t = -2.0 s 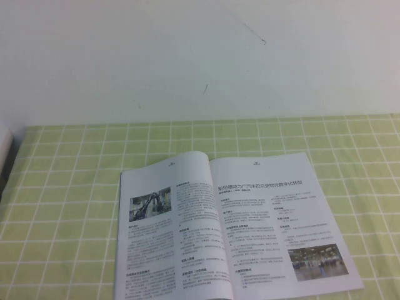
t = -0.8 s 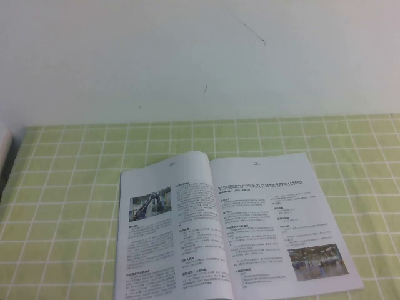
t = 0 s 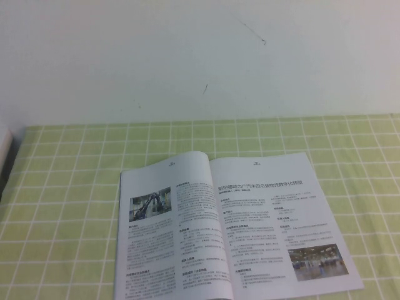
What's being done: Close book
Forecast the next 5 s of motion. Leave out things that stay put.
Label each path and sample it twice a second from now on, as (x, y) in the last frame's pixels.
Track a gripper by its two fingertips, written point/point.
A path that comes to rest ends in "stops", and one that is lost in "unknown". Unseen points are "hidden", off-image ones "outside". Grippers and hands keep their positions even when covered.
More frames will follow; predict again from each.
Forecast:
left gripper: outside outside (17, 217)/(31, 255) (78, 240)/(82, 257) (89, 238)/(88, 260) (100, 236)/(93, 262) (107, 232)/(101, 256) (114, 226)/(112, 240) (123, 230)/(123, 239) (134, 239)/(134, 248) (159, 232)/(159, 240)

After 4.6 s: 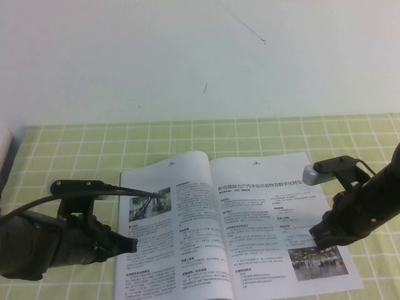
robotics magazine: (233, 227) (236, 227) (241, 227) (250, 225) (259, 223) (265, 223) (270, 223) stops
left gripper: (136, 241)/(136, 249) (165, 230)/(165, 238) (190, 222)/(189, 230) (196, 226)/(196, 236) (203, 231)/(203, 242) (171, 206)/(173, 218) (112, 161)/(118, 175) (63, 141)/(71, 177) (44, 164)/(50, 239) (50, 194)/(53, 279) (28, 205)/(23, 297)
right gripper: (310, 231)/(319, 249) (308, 228)/(317, 248) (306, 226)/(315, 248) (305, 225)/(314, 248) (304, 225)/(312, 248) outside outside outside outside outside outside

